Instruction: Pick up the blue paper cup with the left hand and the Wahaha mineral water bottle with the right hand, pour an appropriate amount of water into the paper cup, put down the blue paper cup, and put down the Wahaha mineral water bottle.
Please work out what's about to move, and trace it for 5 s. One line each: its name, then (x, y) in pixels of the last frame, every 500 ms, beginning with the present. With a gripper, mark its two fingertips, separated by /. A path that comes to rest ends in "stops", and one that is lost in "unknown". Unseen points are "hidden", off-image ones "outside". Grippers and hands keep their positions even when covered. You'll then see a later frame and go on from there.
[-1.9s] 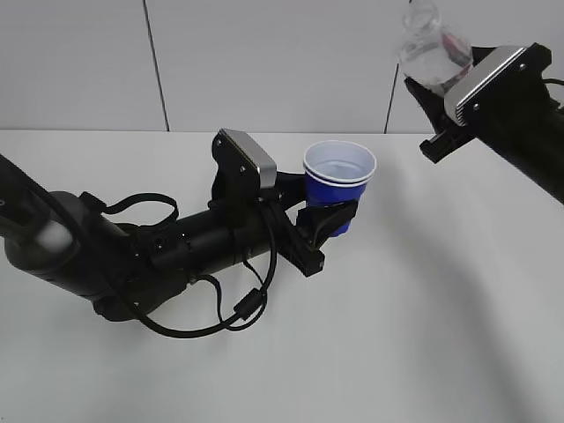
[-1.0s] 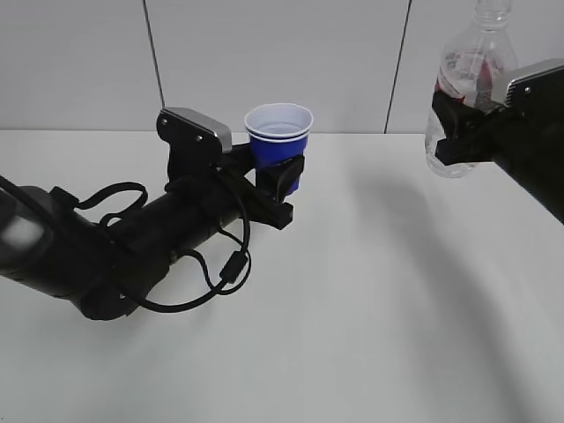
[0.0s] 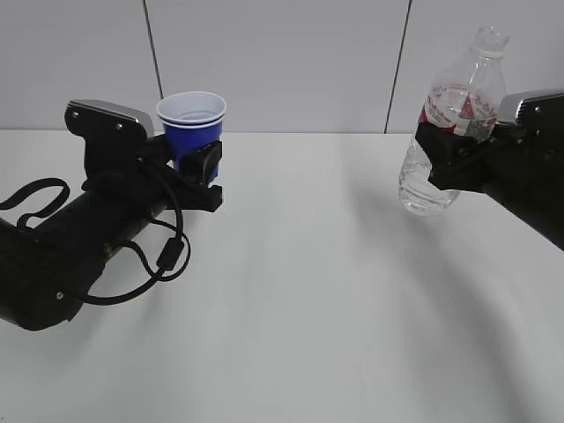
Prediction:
blue paper cup: (192, 137) (183, 143) (174, 149) (168, 154) (170, 155) (178, 169) (186, 176) (186, 178) (183, 178) (186, 181) (189, 185)
robot's left gripper: (184, 141)/(216, 148) (153, 147)/(186, 151) (156, 169)/(183, 174) (162, 159)/(189, 165) (166, 160)/(192, 165) (172, 179)/(197, 185) (180, 182)/(204, 188) (172, 179)/(195, 186) (176, 180)/(199, 187) (181, 185)/(203, 192) (182, 187)/(203, 194)

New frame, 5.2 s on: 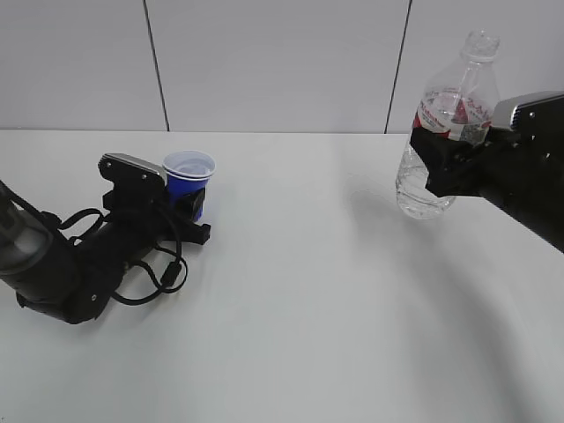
blue paper cup: (189, 185) (189, 185) (190, 186) (190, 186) (190, 187) (188, 188) (187, 189) (185, 190) (181, 191) stops
robot's left gripper: (182, 189)/(203, 196) (182, 188)/(203, 195) (183, 189)/(203, 195) (184, 189)/(207, 197) (184, 193)/(208, 202) (183, 193)/(209, 203) (181, 195)/(210, 205) (176, 199)/(206, 210) (170, 200)/(204, 211) (163, 208)/(198, 219) (153, 209)/(189, 220)

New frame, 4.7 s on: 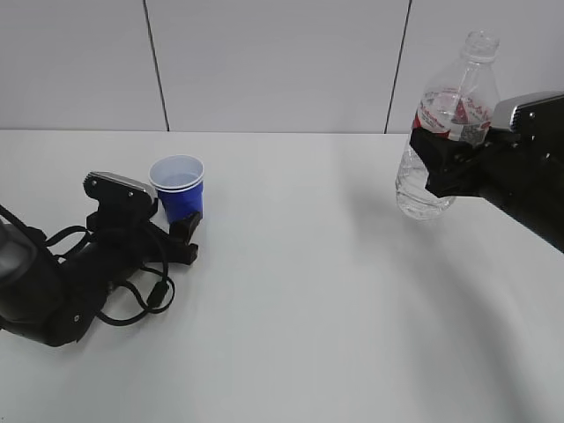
clear Wahaha water bottle: (448, 129) (448, 129) (448, 129) (450, 127) (450, 127) (450, 127) (450, 127) (450, 127) (447, 104) (423, 110) (409, 128)
robot's left gripper: (160, 207)/(195, 218) (142, 211)/(180, 223) (103, 199)/(146, 213) (41, 152)/(92, 163) outside outside stops
robot's right gripper: (427, 135)/(460, 125) (428, 134)/(459, 125) (428, 134)/(459, 125) (431, 133)/(462, 124) (432, 133)/(462, 124) (432, 133)/(463, 124) (432, 133)/(463, 124) (432, 133)/(463, 124) (428, 110)/(458, 102) (409, 111)/(436, 104) (398, 138)/(424, 131)

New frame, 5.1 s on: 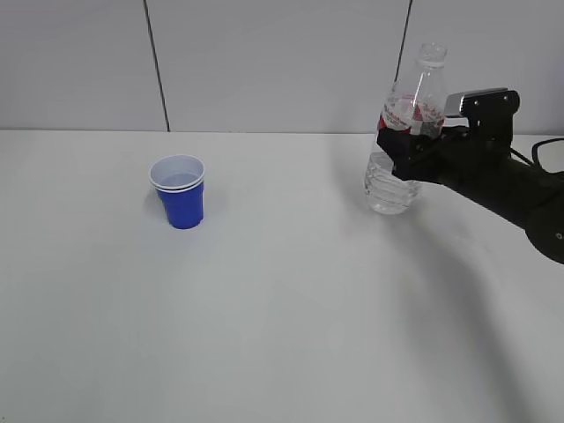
clear Wahaha water bottle: (406, 133) (401, 145) (400, 149) (399, 150) (398, 150) (397, 150) (395, 151) (395, 152) (397, 153) stops
robot's right gripper: (396, 136)/(422, 130) (393, 149)/(418, 140) (391, 155)/(416, 146) (389, 155)/(413, 146) (384, 157)/(416, 145) (380, 158)/(413, 145) (379, 158)/(413, 143) (382, 160)/(422, 142) (396, 179)/(437, 162) (410, 191)/(454, 174) (427, 194)/(472, 177)

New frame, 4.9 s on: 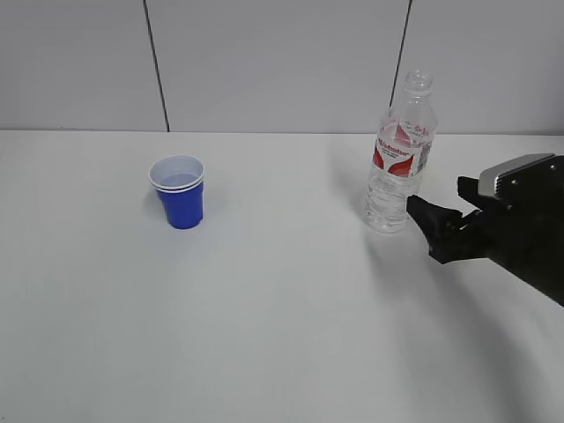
robot's right gripper: (422, 200)/(467, 182) (454, 141)/(504, 126) (552, 58)/outside outside outside outside outside outside stops

